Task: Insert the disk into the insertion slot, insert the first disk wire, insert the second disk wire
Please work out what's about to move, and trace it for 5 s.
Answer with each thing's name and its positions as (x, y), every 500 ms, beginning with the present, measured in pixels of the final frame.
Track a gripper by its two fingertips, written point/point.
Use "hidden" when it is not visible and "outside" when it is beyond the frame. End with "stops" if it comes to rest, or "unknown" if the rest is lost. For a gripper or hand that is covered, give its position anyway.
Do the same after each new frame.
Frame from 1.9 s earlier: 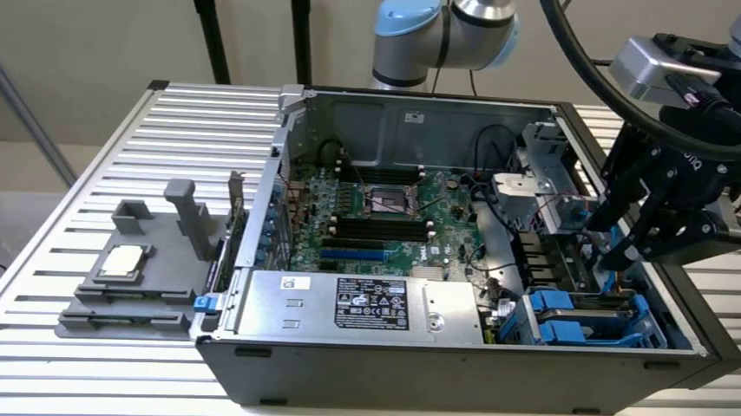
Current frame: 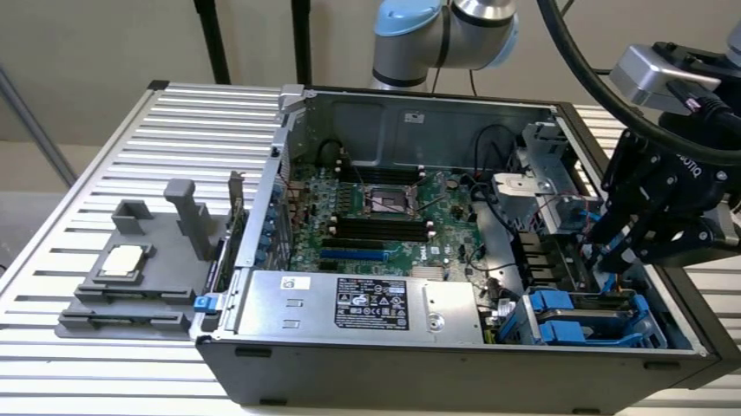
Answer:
gripper: (598, 240)/(610, 267) (598, 242)/(611, 269) (595, 241)/(608, 268) (593, 239)/(605, 263) (594, 242)/(604, 260) (596, 241)/(606, 259) (598, 247)/(604, 257) (599, 251)/(604, 261) (601, 255)/(604, 260) stops

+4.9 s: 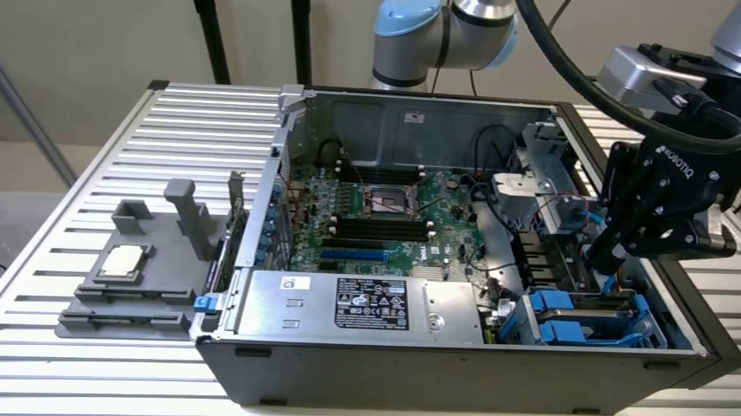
blue disk cable with black connector: (604, 266) (604, 267) (605, 272) (605, 277) (602, 282) hidden hidden hidden hidden hidden hidden
gripper: (598, 258)/(601, 263) (595, 256)/(597, 261) (597, 264)/(599, 270) (597, 276)/(599, 282) (590, 283)/(592, 290) stops

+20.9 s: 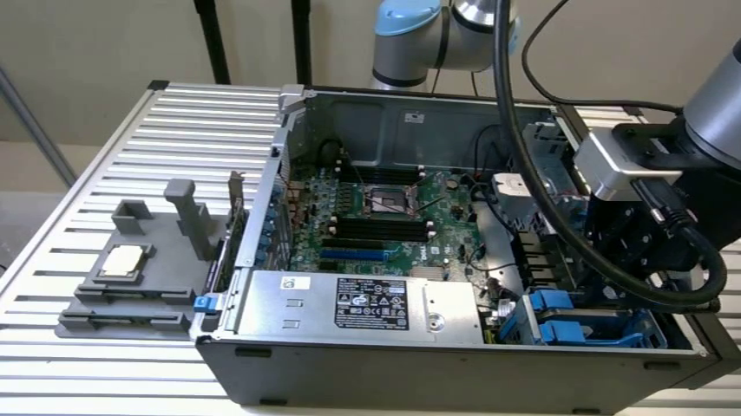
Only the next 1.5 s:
gripper: (587, 282)/(594, 296) (583, 279)/(590, 293) (572, 275)/(579, 290) (572, 275)/(579, 290)

